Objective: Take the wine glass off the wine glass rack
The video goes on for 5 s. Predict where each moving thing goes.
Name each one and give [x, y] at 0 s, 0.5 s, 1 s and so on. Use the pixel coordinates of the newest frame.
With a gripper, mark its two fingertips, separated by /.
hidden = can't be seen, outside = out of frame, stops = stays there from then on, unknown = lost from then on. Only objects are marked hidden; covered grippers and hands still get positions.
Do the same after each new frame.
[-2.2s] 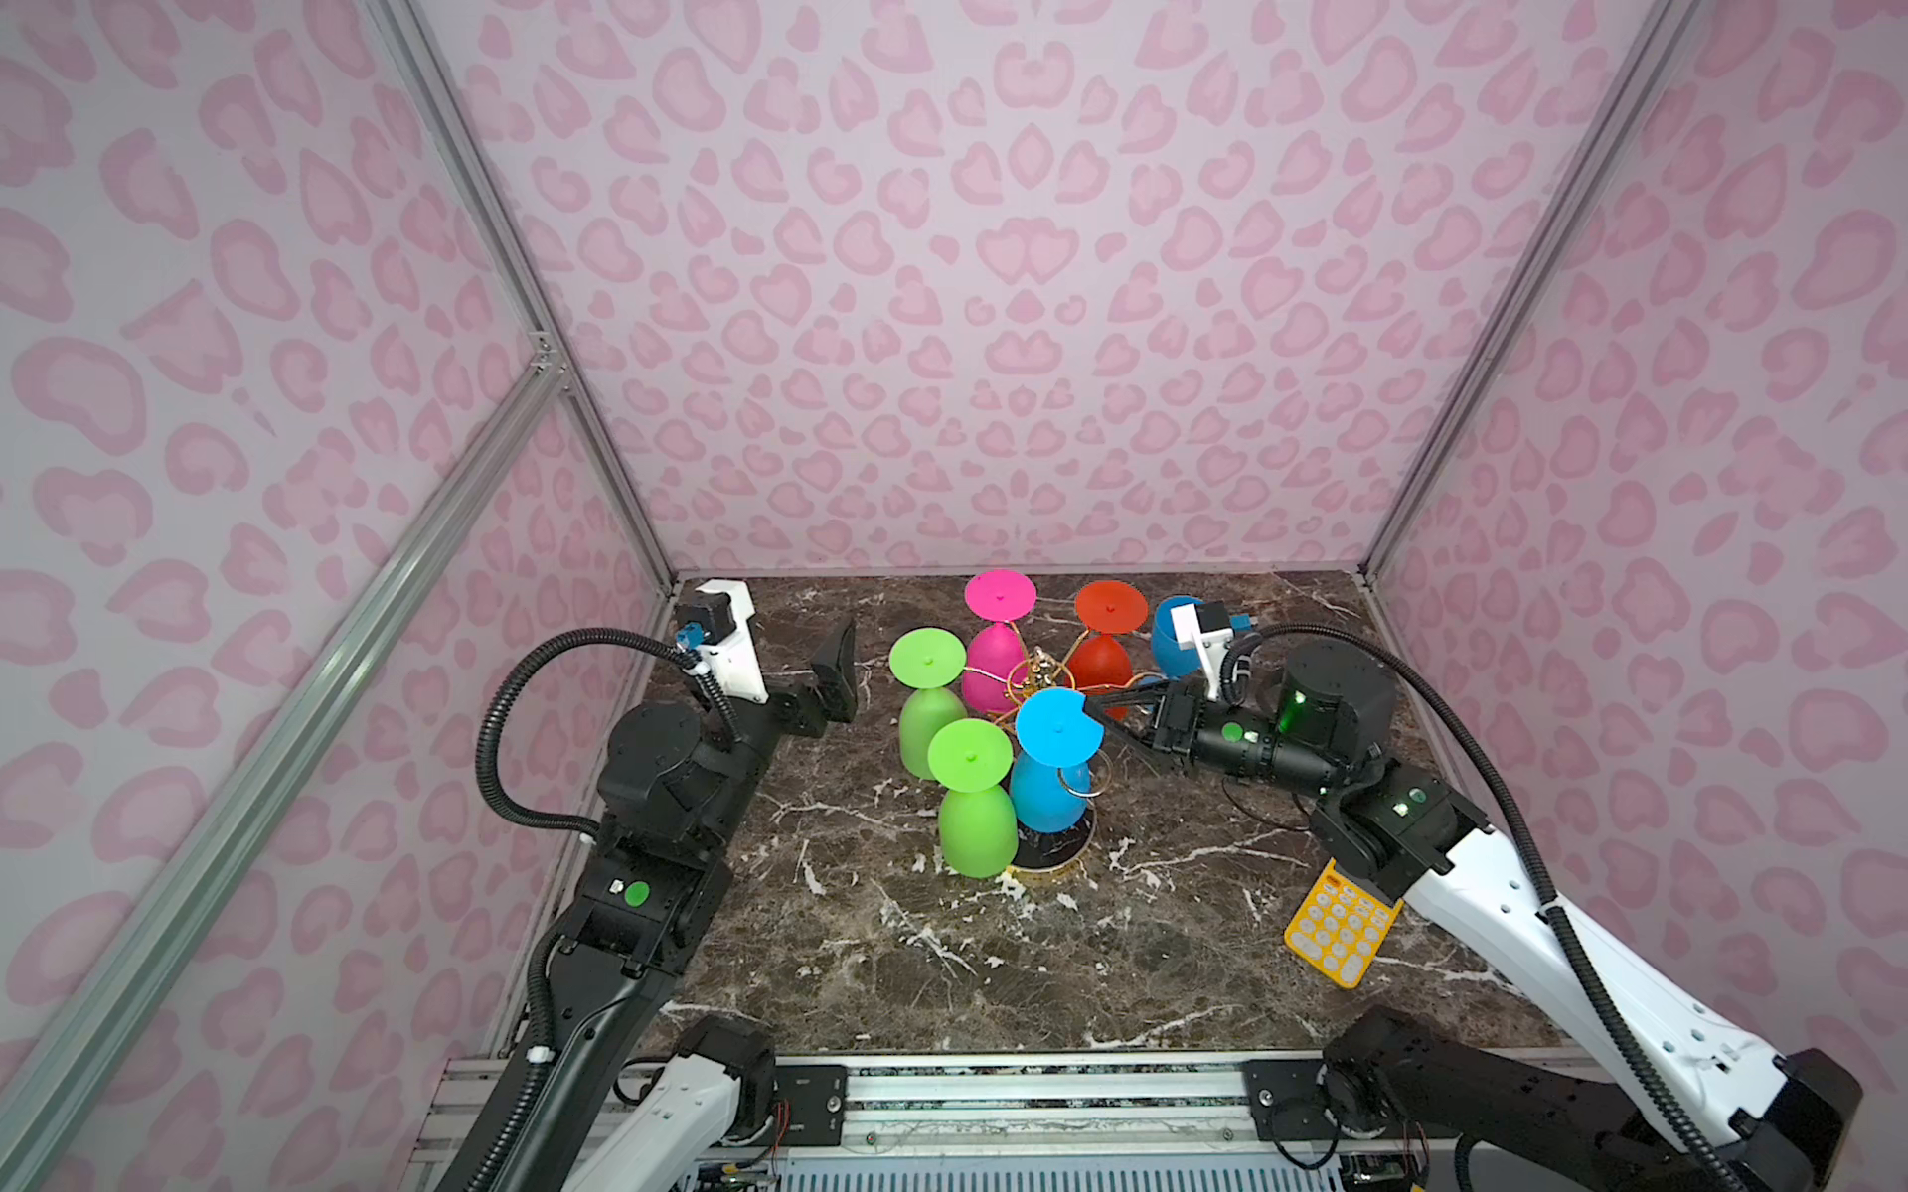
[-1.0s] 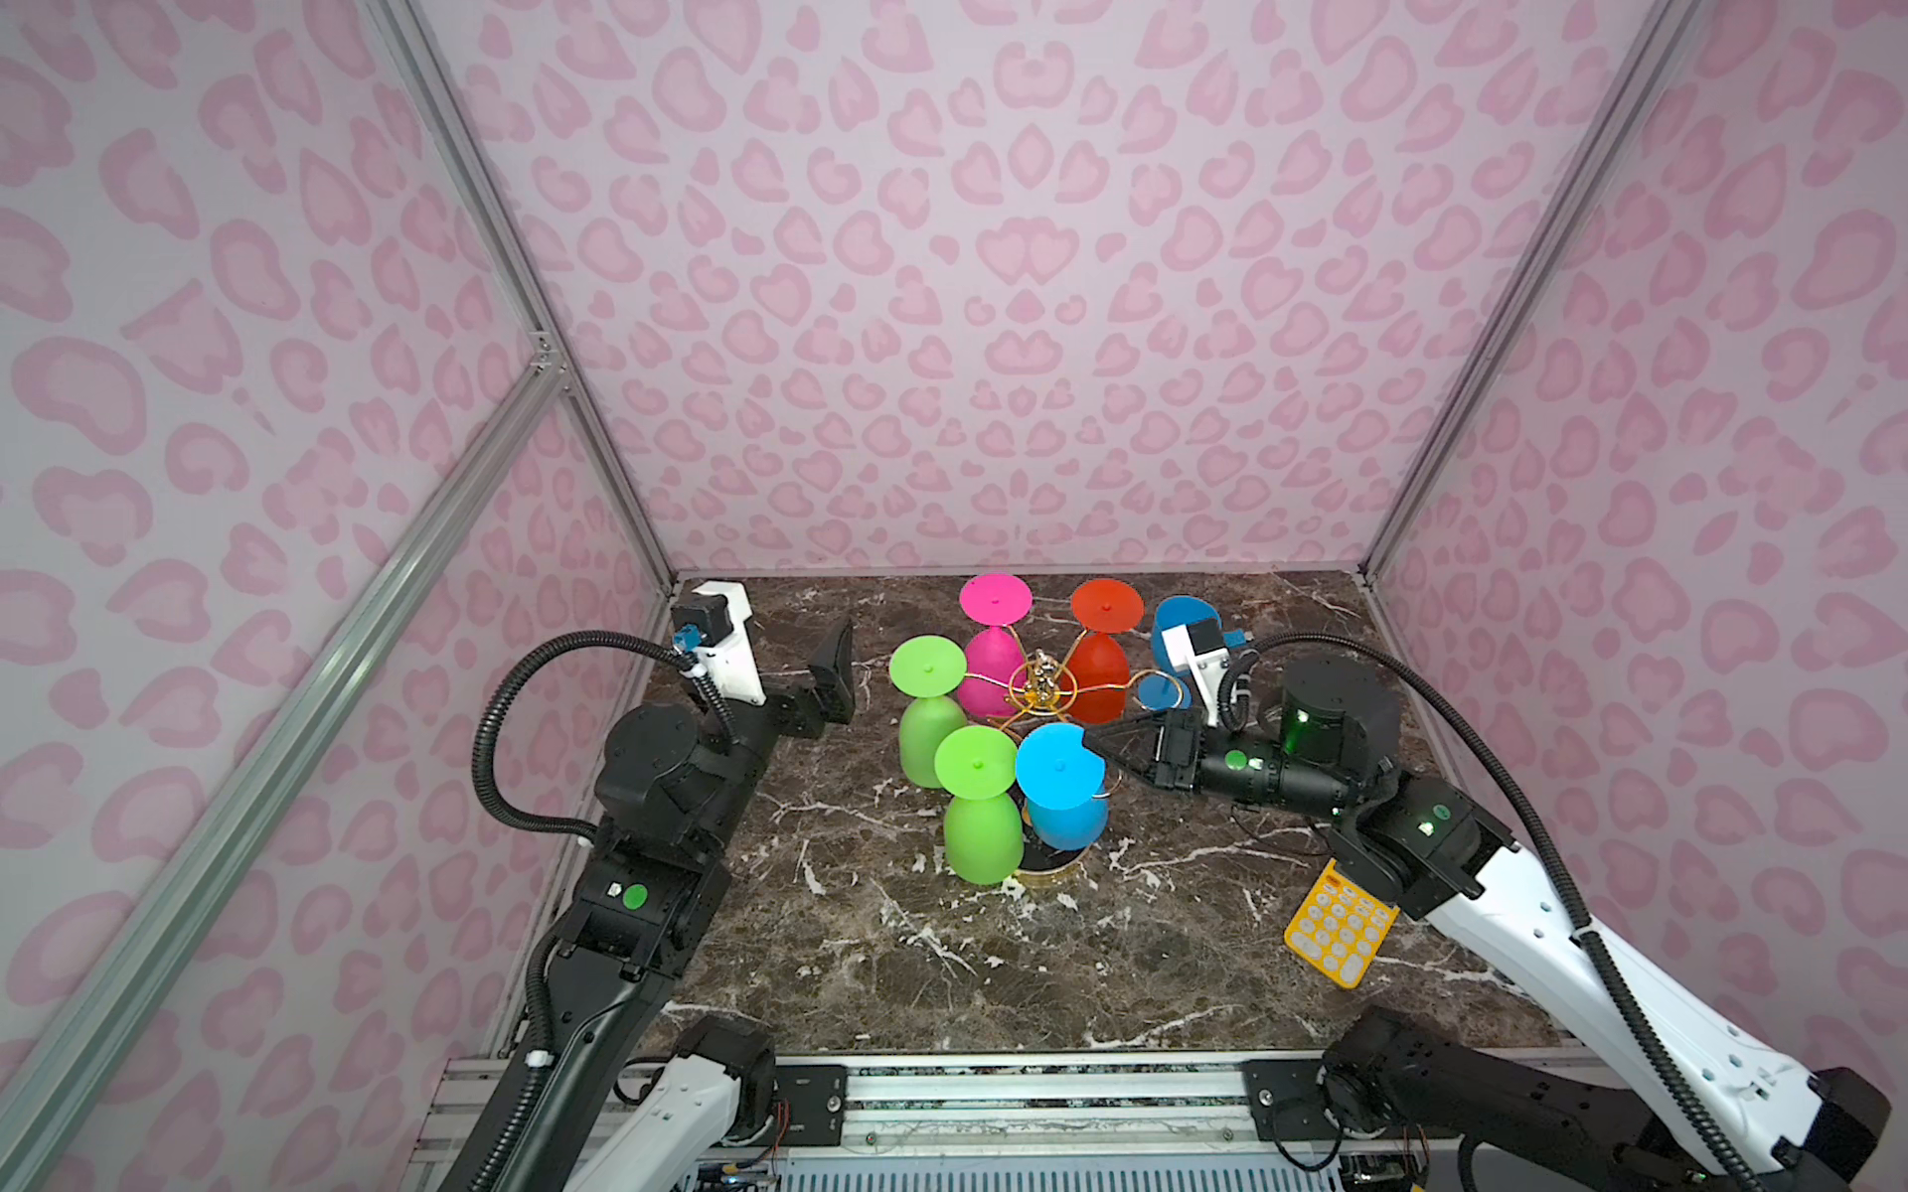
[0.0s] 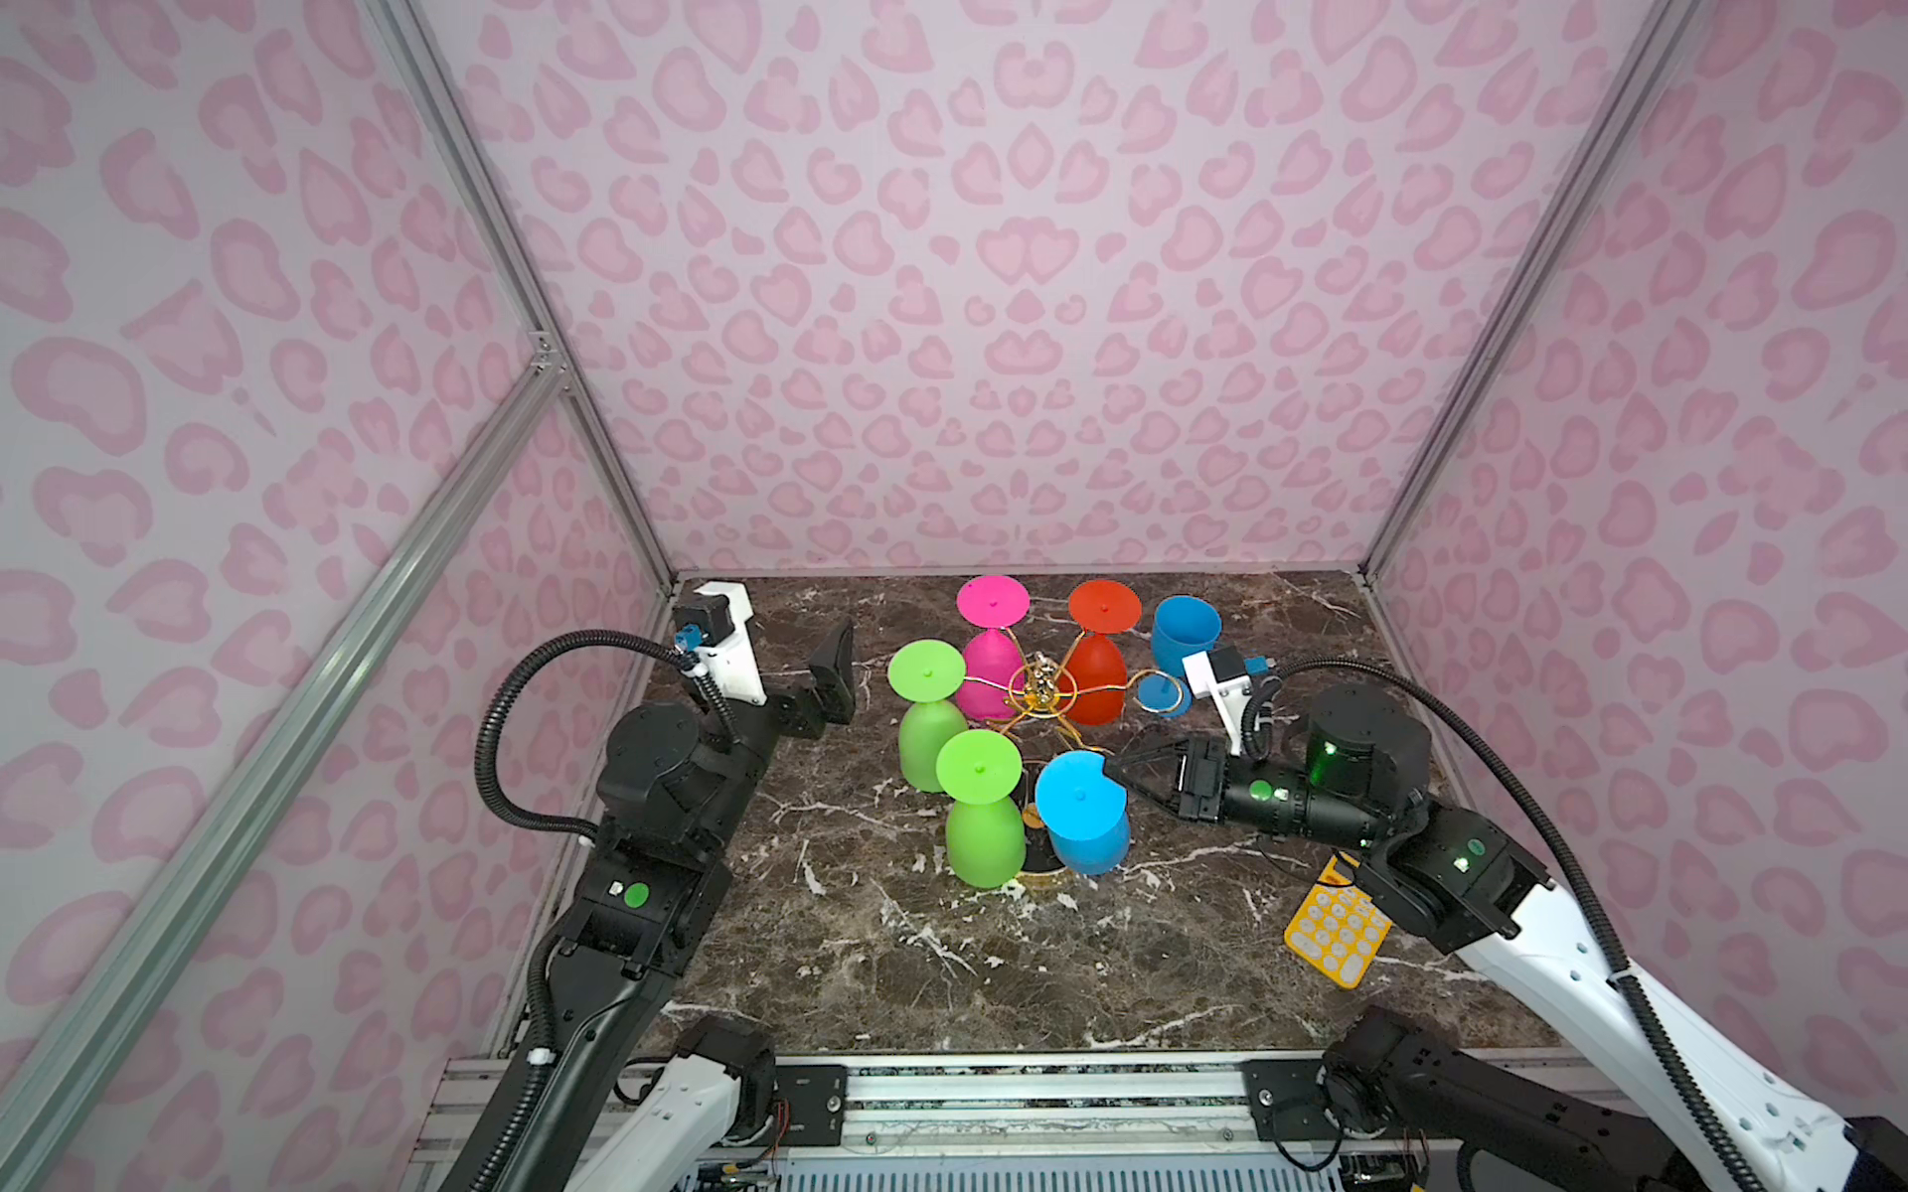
blue wine glass: [1085, 817] [1105, 826] [1158, 813] [1201, 750] [1192, 629] [1182, 507] [1121, 492] [1087, 502] [1075, 496] [1066, 492] [1062, 465]
robot's left gripper: [753, 611]/[847, 620] [754, 611]/[848, 620] [753, 611]/[847, 620] [750, 610]/[844, 617] [785, 541]/[868, 556] [931, 495]/[968, 512] [996, 493]/[1013, 501] [1036, 506]/[1047, 512] [1052, 508]/[1058, 511] [1053, 498]/[1054, 498] [1054, 468]/[1055, 468]
robot's right gripper: [1105, 765]/[1106, 766] [1127, 776]/[1128, 777] [1185, 764]/[1186, 765] [1281, 716]/[1282, 718] [1354, 586]/[1355, 587] [1241, 463]/[1243, 463] [1136, 471]/[1138, 470] [1096, 483]/[1098, 482] [1081, 478]/[1083, 477] [1080, 461]/[1084, 458] [1153, 560]/[1219, 518]

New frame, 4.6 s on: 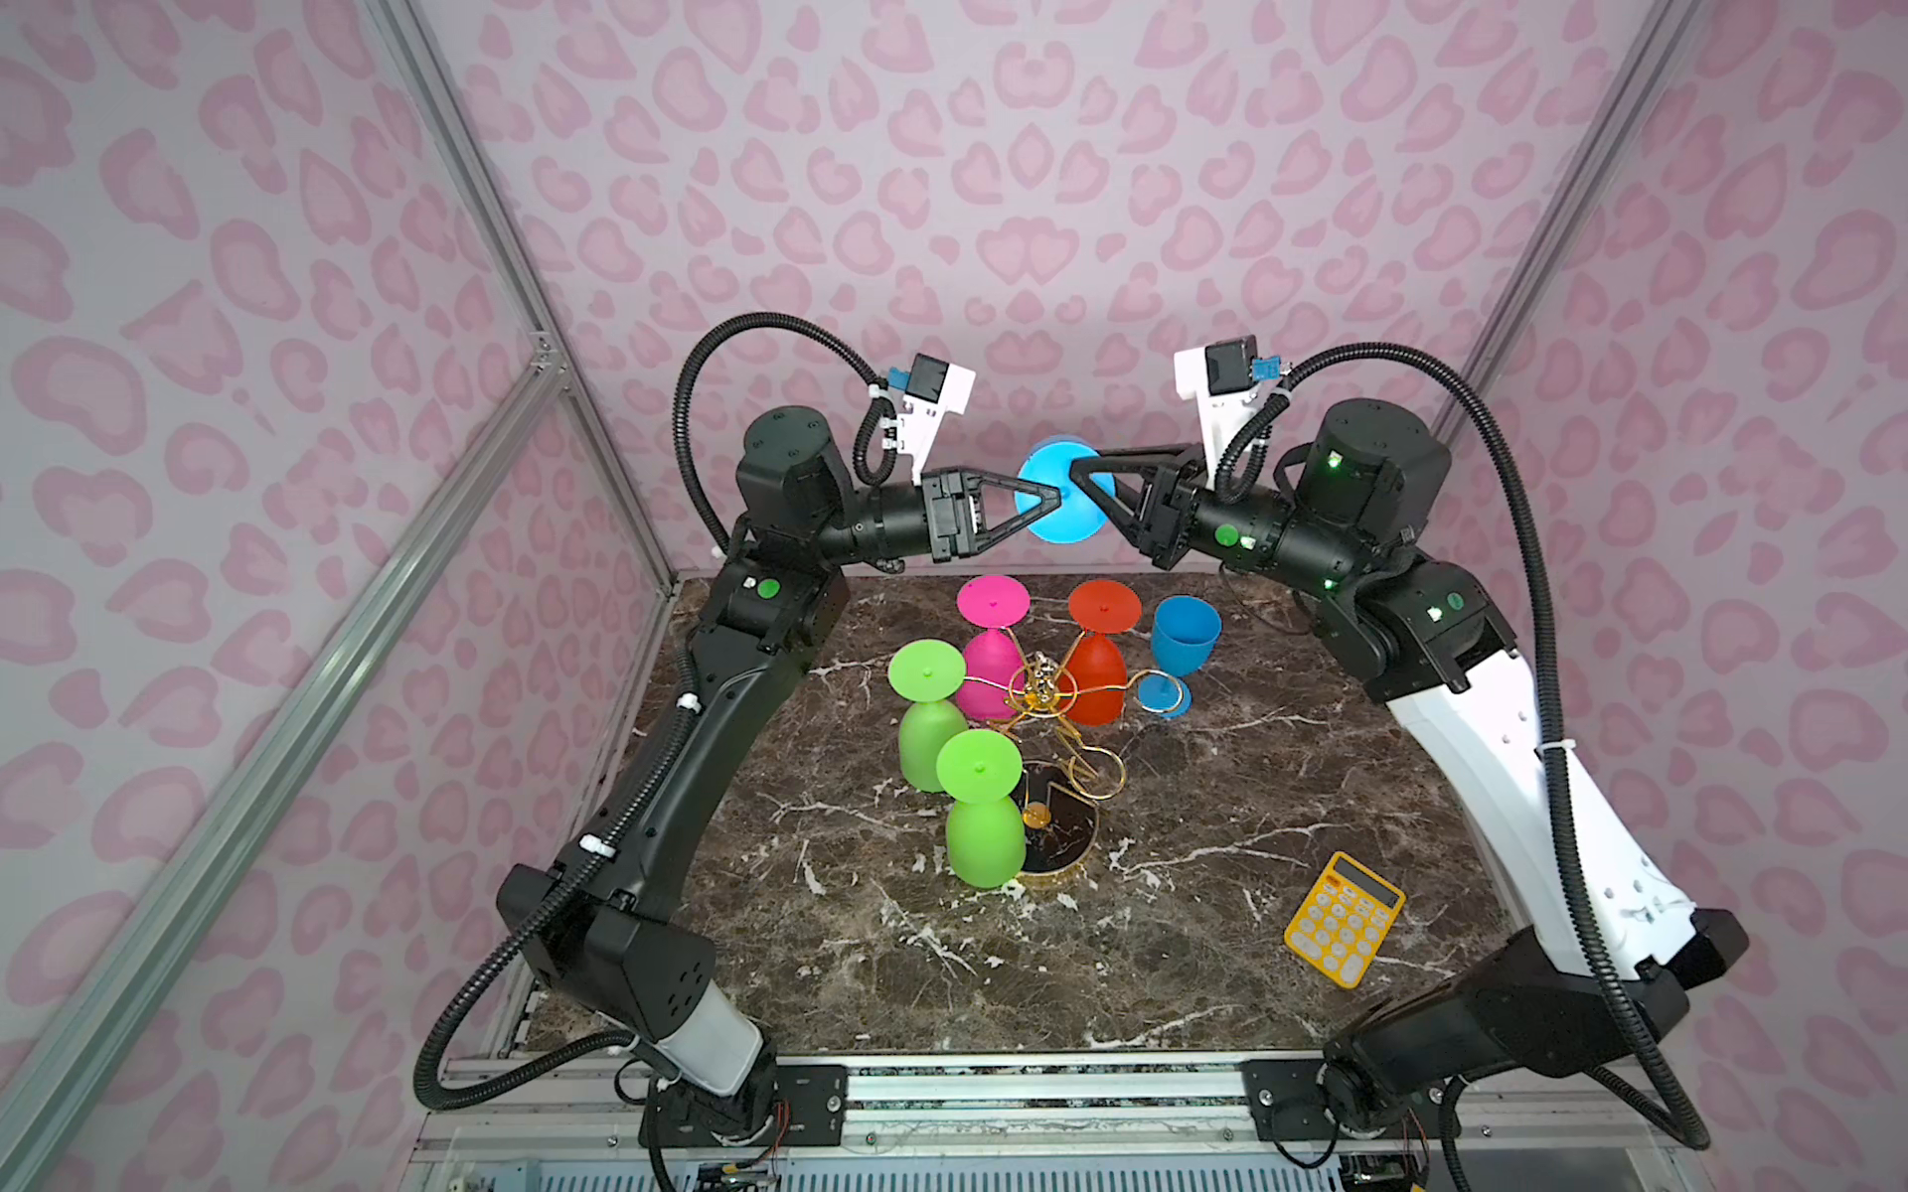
blue wine glass: [1064, 492] [1061, 459] [1055, 446] [1052, 444] [1048, 444] [1043, 444] [1043, 444] [1068, 439] [1092, 433] [1110, 440] [1103, 496]
robot's left gripper: [1056, 496]/[1057, 497] [1053, 463]/[1054, 463] [1050, 452]/[1051, 451] [1046, 450]/[1047, 450] [1042, 452]/[1043, 451] [1037, 451]/[1037, 451] [1037, 449]/[1038, 447] [1034, 447]/[1037, 438] [1020, 444]/[1030, 440] [945, 465]/[991, 486] [941, 452]/[990, 506]
robot's right gripper: [1073, 469]/[1088, 461] [1152, 580]/[1223, 535] [1103, 535]/[1177, 472] [1044, 498]/[1111, 426] [1009, 473]/[1074, 401] [1004, 471]/[1056, 409] [1006, 478]/[1057, 419] [1016, 492]/[1065, 432] [1034, 495]/[1084, 438] [1086, 481]/[1144, 433] [1086, 528]/[1141, 488]

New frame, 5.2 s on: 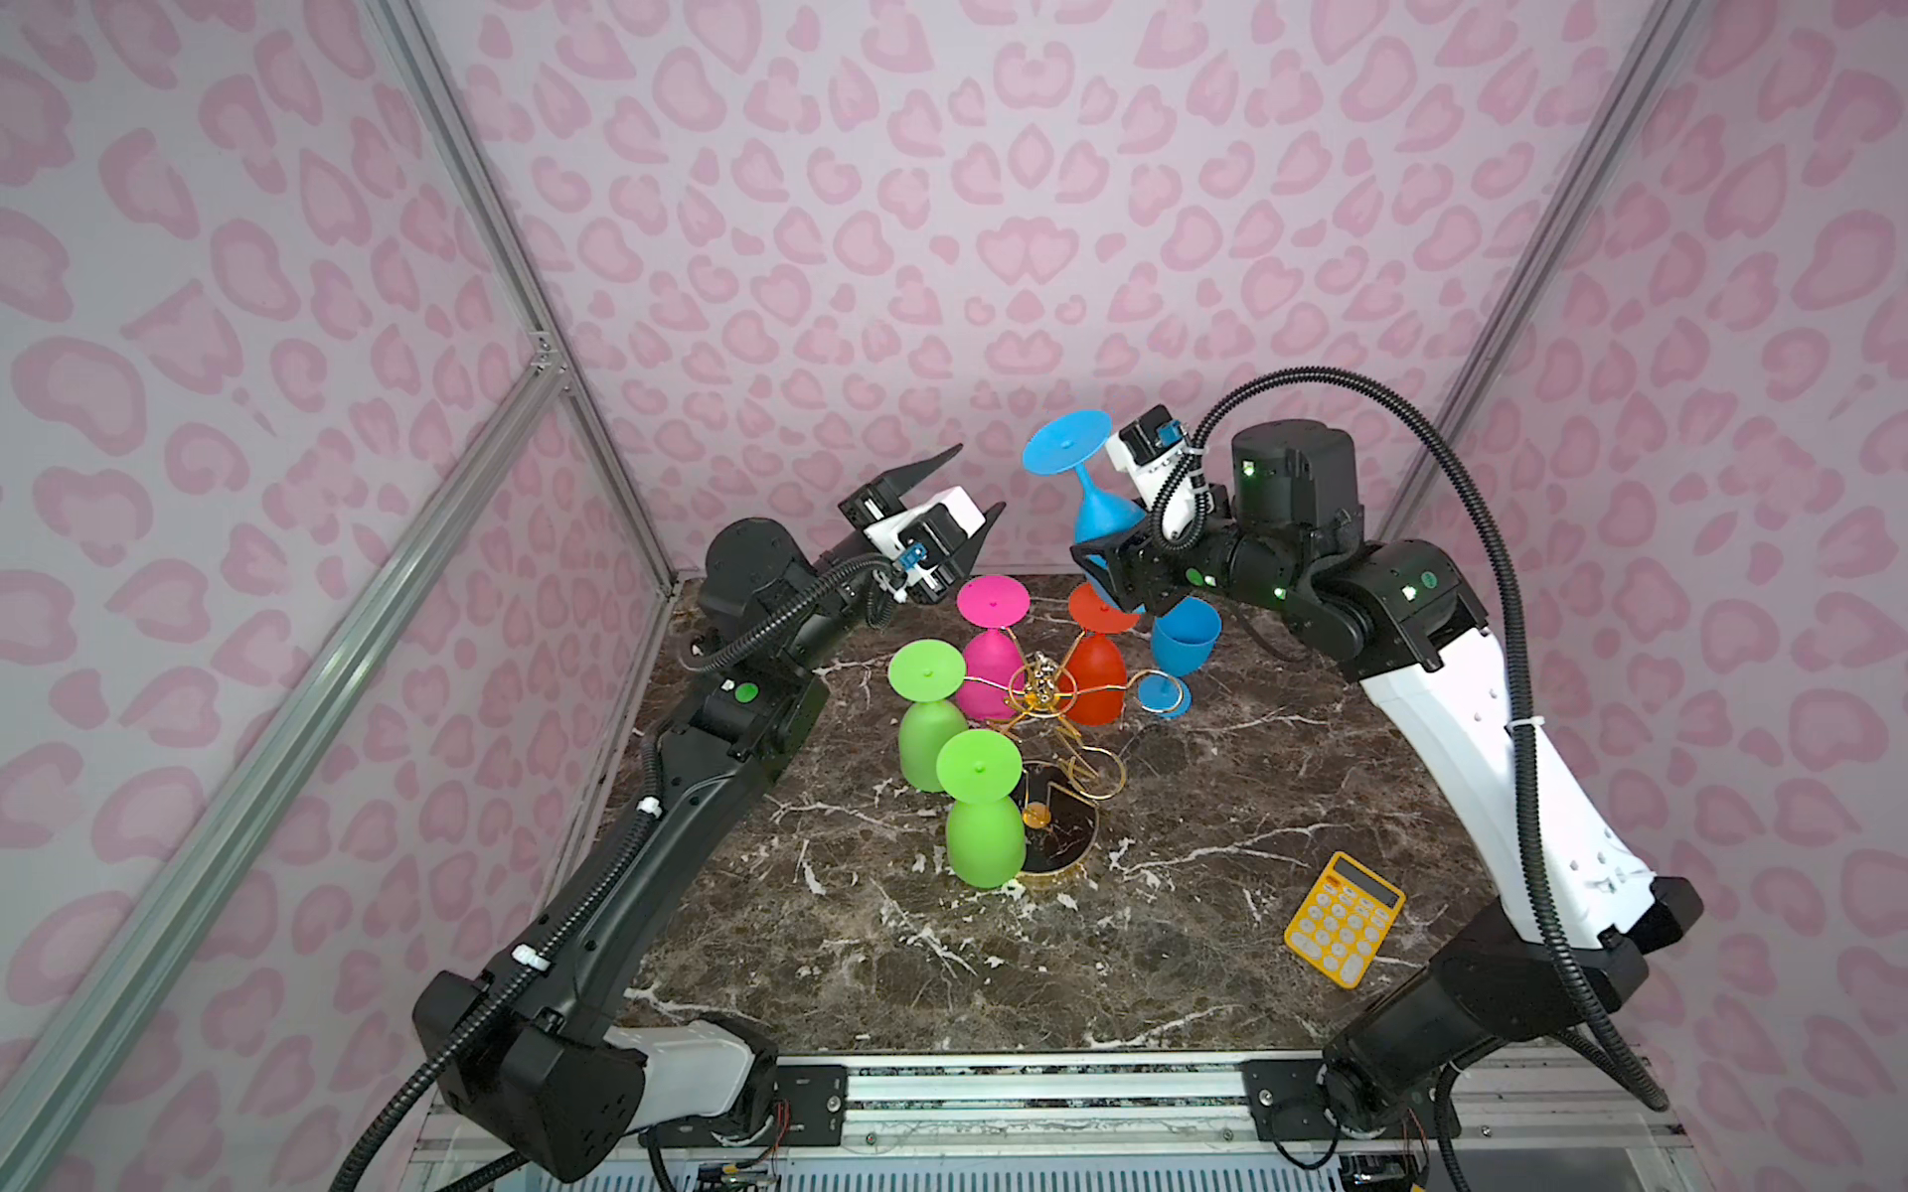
blue wine glass: [1100, 519] [1066, 539] [1048, 546] [1054, 548] [1049, 529] [1041, 524] [1043, 537] [1085, 533] [1155, 519] [1206, 576] [1254, 652]
robot's left gripper: [961, 448]/[1001, 503] [988, 462]/[1013, 507] [999, 484]/[1002, 488] [988, 480]/[992, 484] [936, 460]/[940, 463] [938, 492]/[942, 495] [941, 502]/[944, 504] [938, 506]/[942, 508] [900, 491]/[964, 529] [794, 502]/[887, 527] [759, 539]/[853, 547]
robot's right gripper: [1075, 553]/[1127, 512] [1044, 579]/[1092, 537] [1026, 586]/[1073, 544] [1043, 588]/[1106, 533] [1210, 568]/[1280, 526] [1127, 564]/[1167, 534] [1073, 541]/[1091, 525] [1080, 537]/[1082, 535] [1145, 519]/[1147, 517] [1383, 567]/[1386, 568] [1367, 659]/[1371, 659]

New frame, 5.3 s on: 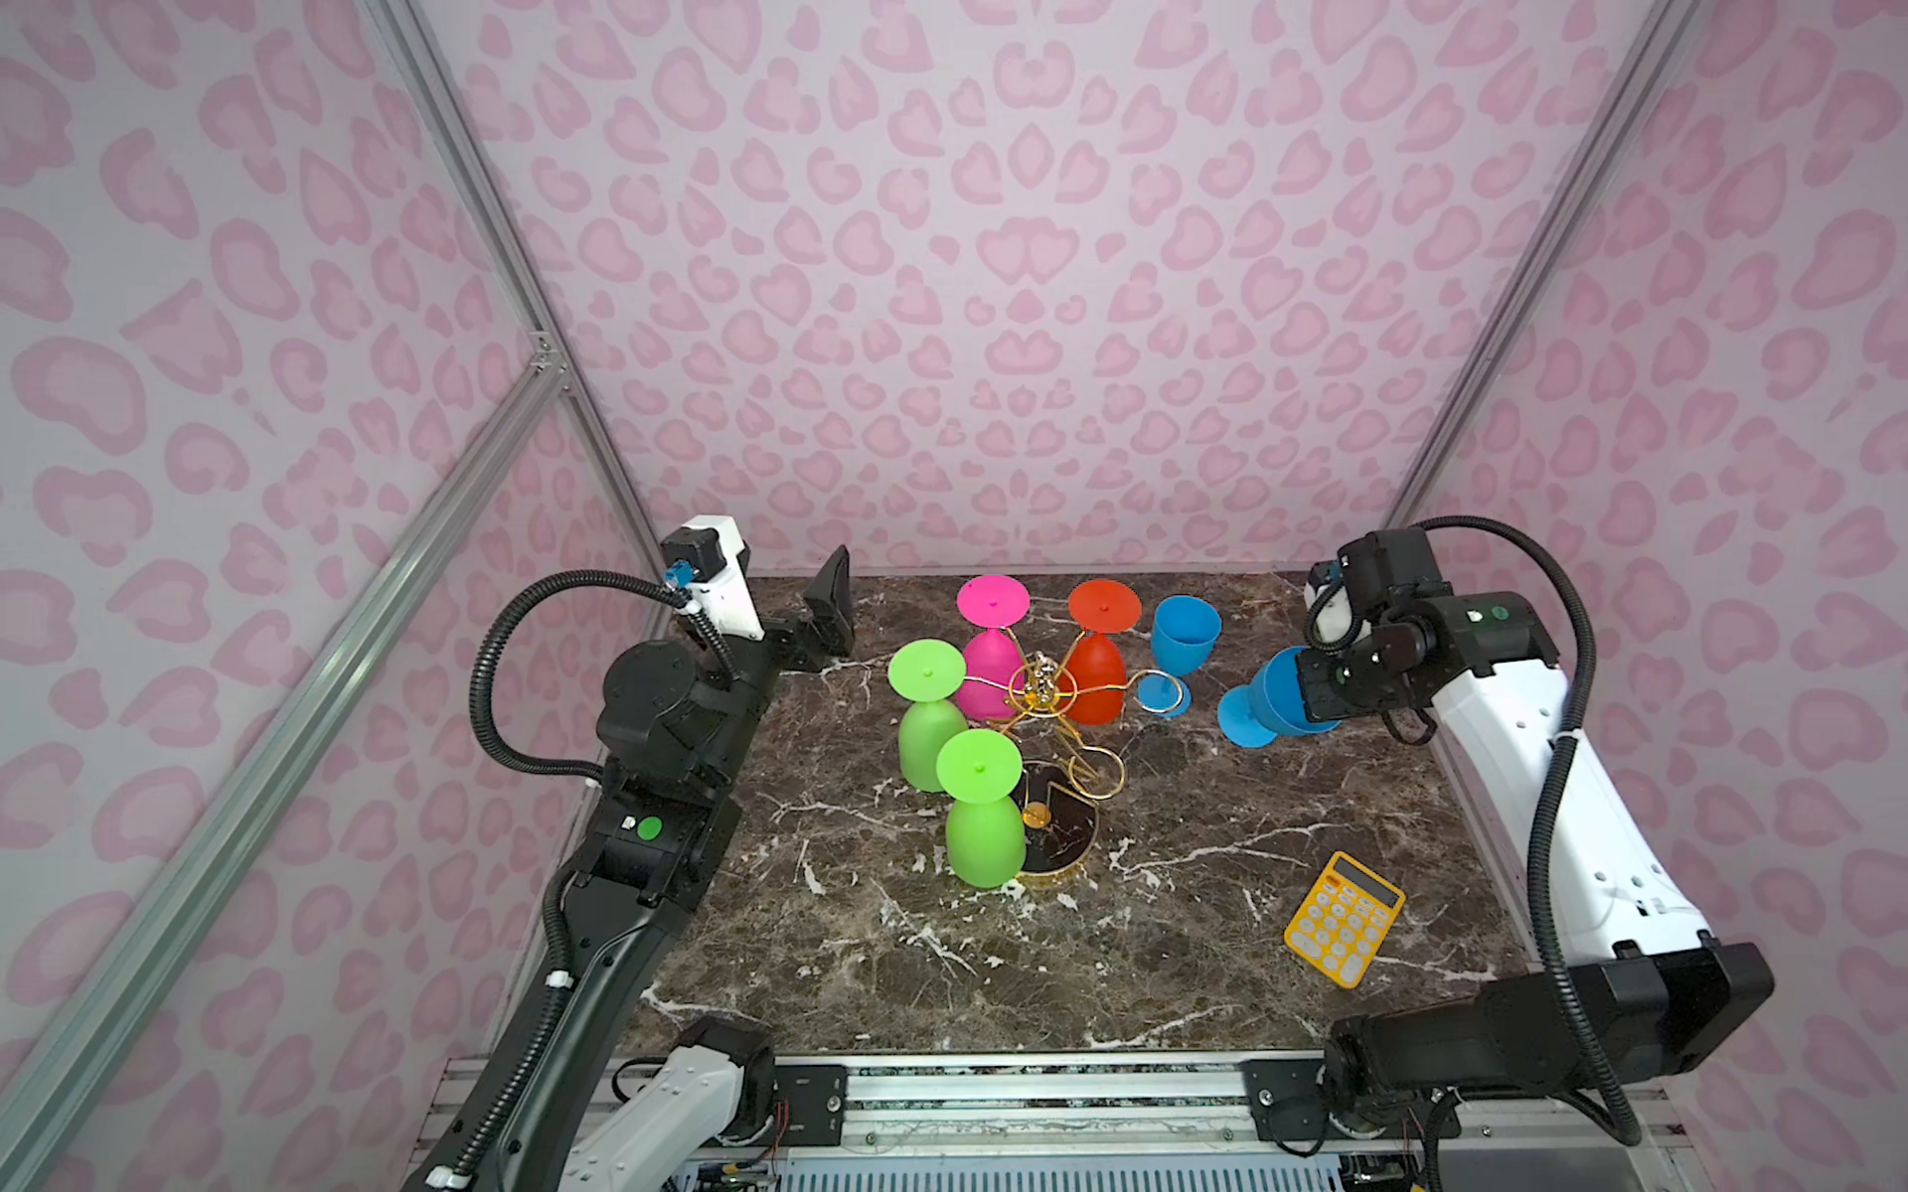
blue wine glass: [1282, 697] [1222, 715] [1192, 721] [1174, 725] stops
robot's left gripper: [750, 544]/[845, 551] [742, 547]/[839, 554] [741, 551]/[838, 558] [743, 551]/[839, 558] [743, 580]/[826, 571] [832, 744]/[869, 730] [898, 785]/[914, 770] [924, 779]/[936, 766] [944, 781]/[952, 773] stops
robot's right gripper: [1319, 695]/[1322, 695] [1234, 709]/[1237, 708] [1208, 712]/[1211, 711] [1198, 702]/[1218, 695] [1240, 649]/[1285, 641] [1232, 594]/[1310, 589] [1216, 599]/[1290, 594] stops

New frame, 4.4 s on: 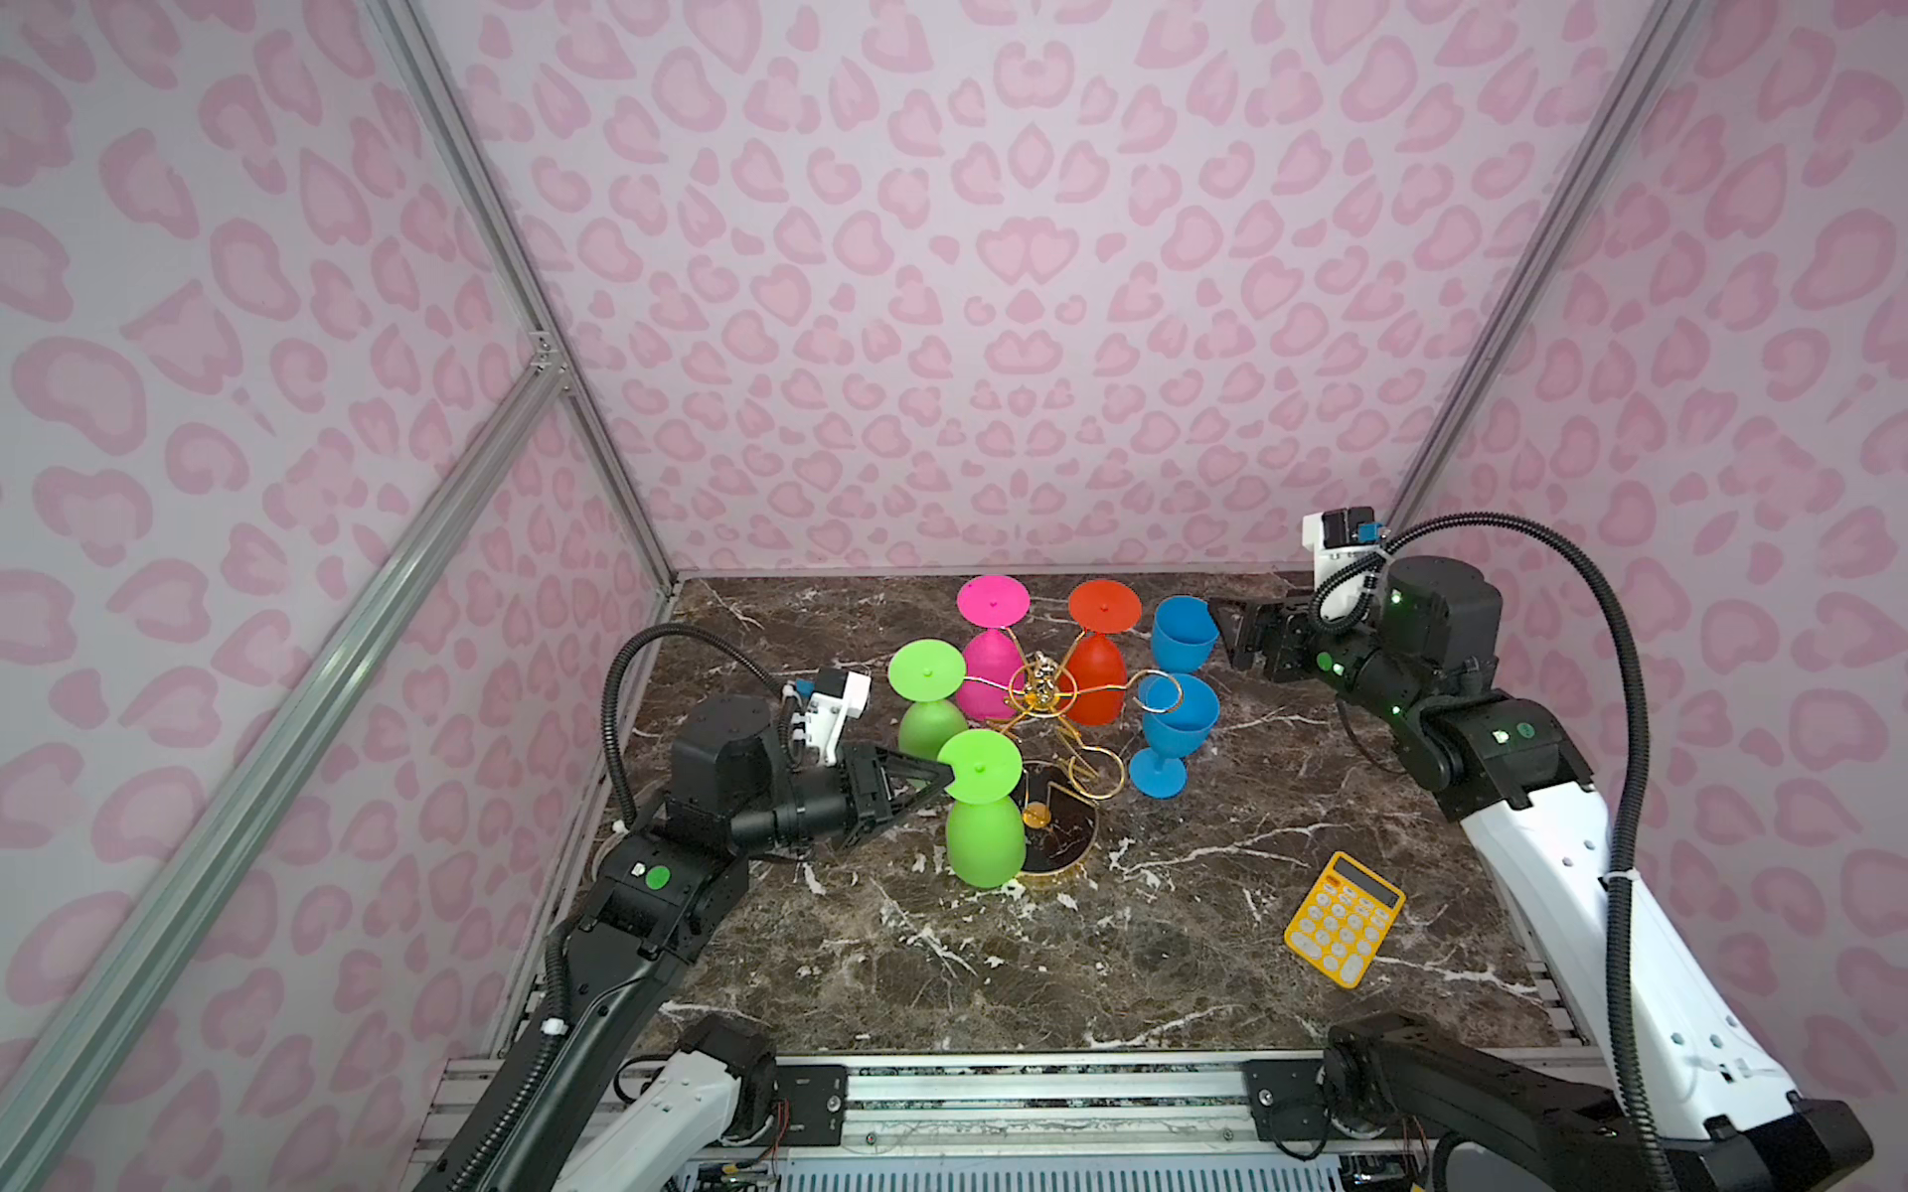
green wine glass: [984, 817] [974, 799] [972, 793] [972, 790] [963, 778] [960, 772] [967, 764] [976, 760] [975, 753] stops
robot's left gripper: [946, 778]/[951, 772] [944, 770]/[946, 767] [944, 765]/[945, 764] [943, 762]/[944, 760] [935, 752]/[936, 750] [933, 744]/[934, 742] [939, 733]/[940, 732] [950, 731]/[951, 729] [950, 722]/[952, 720] stops

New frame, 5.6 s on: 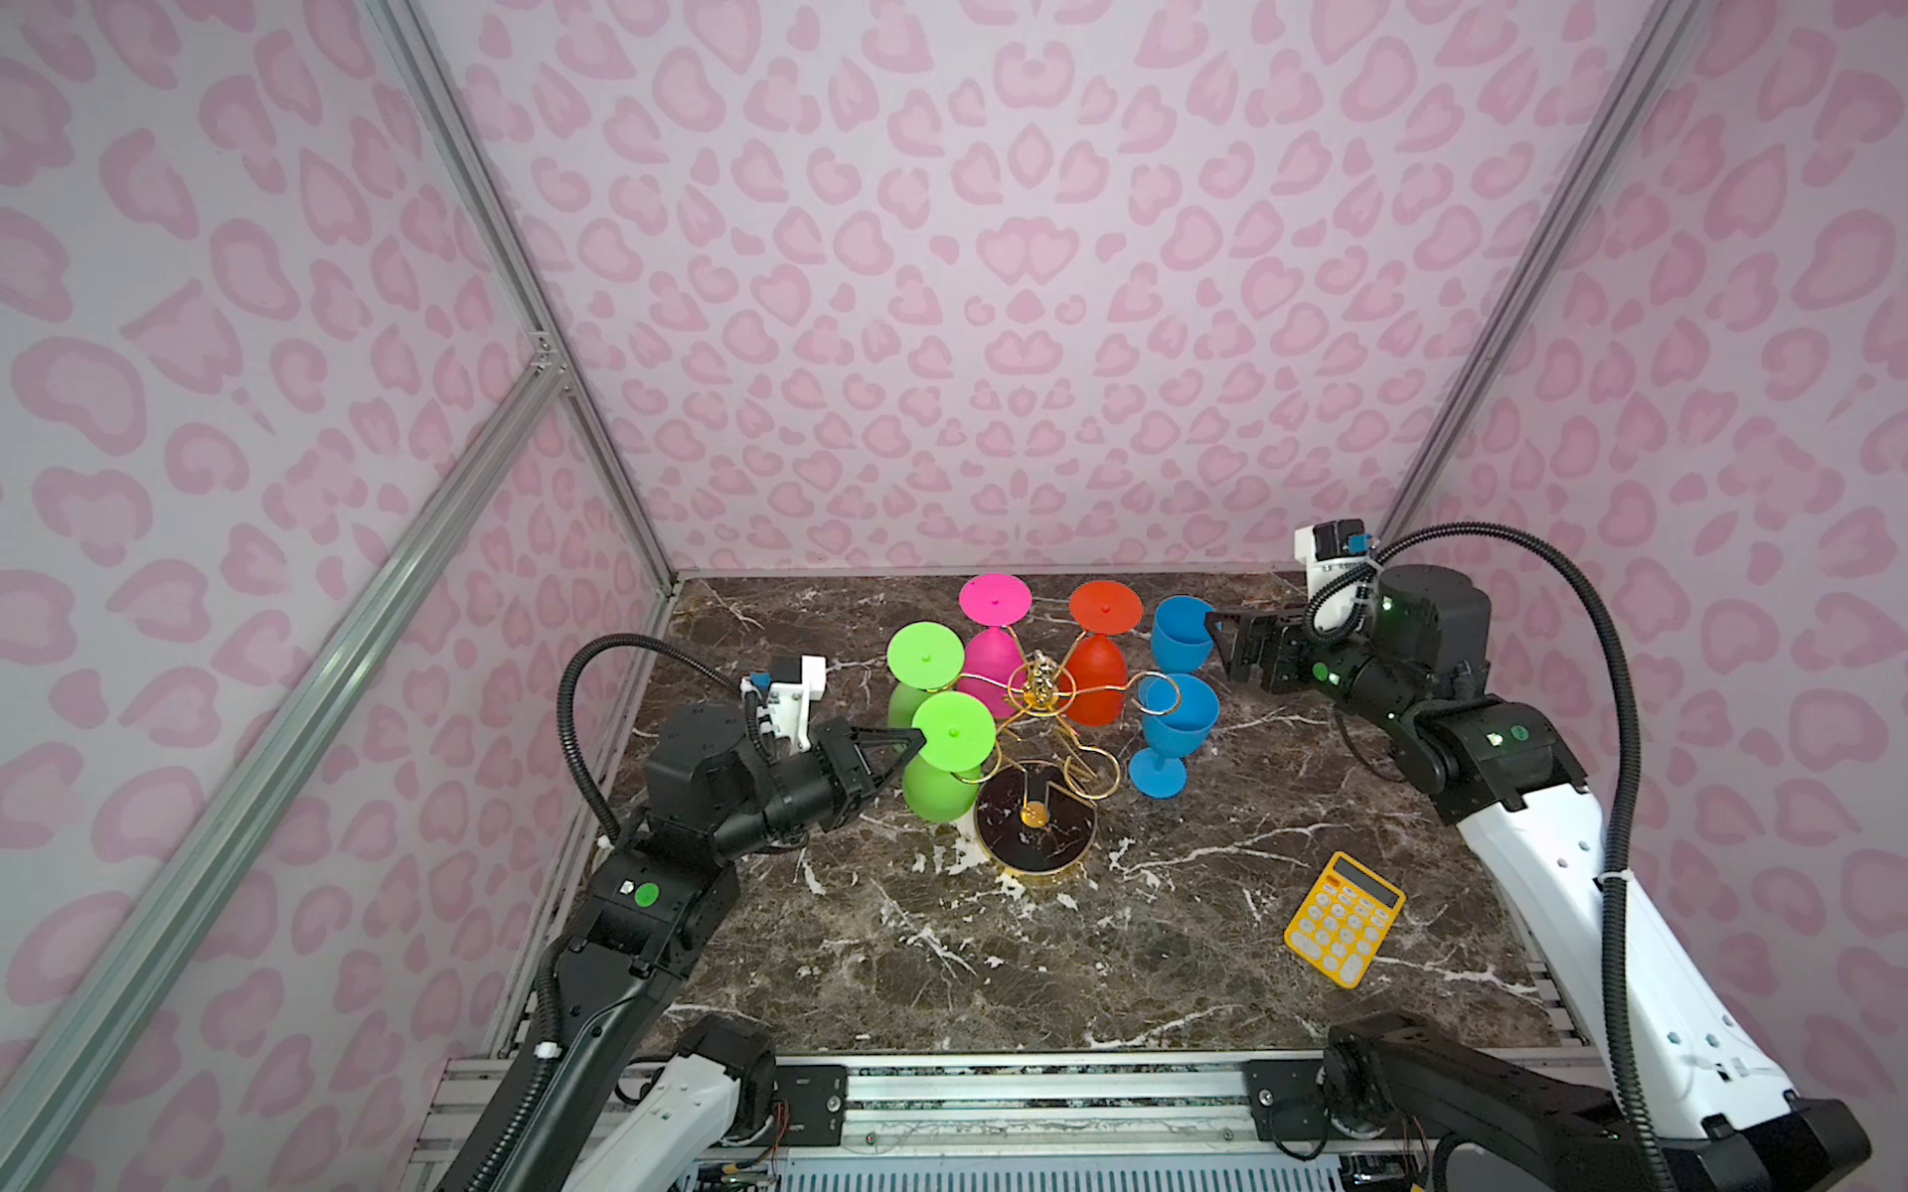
green wine glass: [945, 763] [931, 779] [921, 814] [954, 837] [972, 819] [991, 763] [1004, 694] [1019, 623] [1034, 578] [1041, 562] [1043, 554]
robot's left gripper: [921, 738]/[922, 736] [904, 754]/[905, 752] [888, 795]/[889, 793] [915, 810]/[916, 809] [920, 798]/[921, 796] [924, 723]/[924, 722] [924, 695]/[924, 694] [950, 582]/[949, 580] [964, 550]/[963, 548] [968, 536]/[967, 535] [970, 527]/[969, 525]
robot's right gripper: [1208, 618]/[1284, 611] [1206, 617]/[1281, 610] [1206, 617]/[1281, 609] [1208, 611]/[1282, 604] [1210, 601]/[1285, 593] [1214, 586]/[1288, 569] [1208, 599]/[1272, 557] [1117, 671]/[1161, 576] [1051, 636]/[1096, 541] [1019, 612]/[1063, 522] [1012, 600]/[1050, 522]

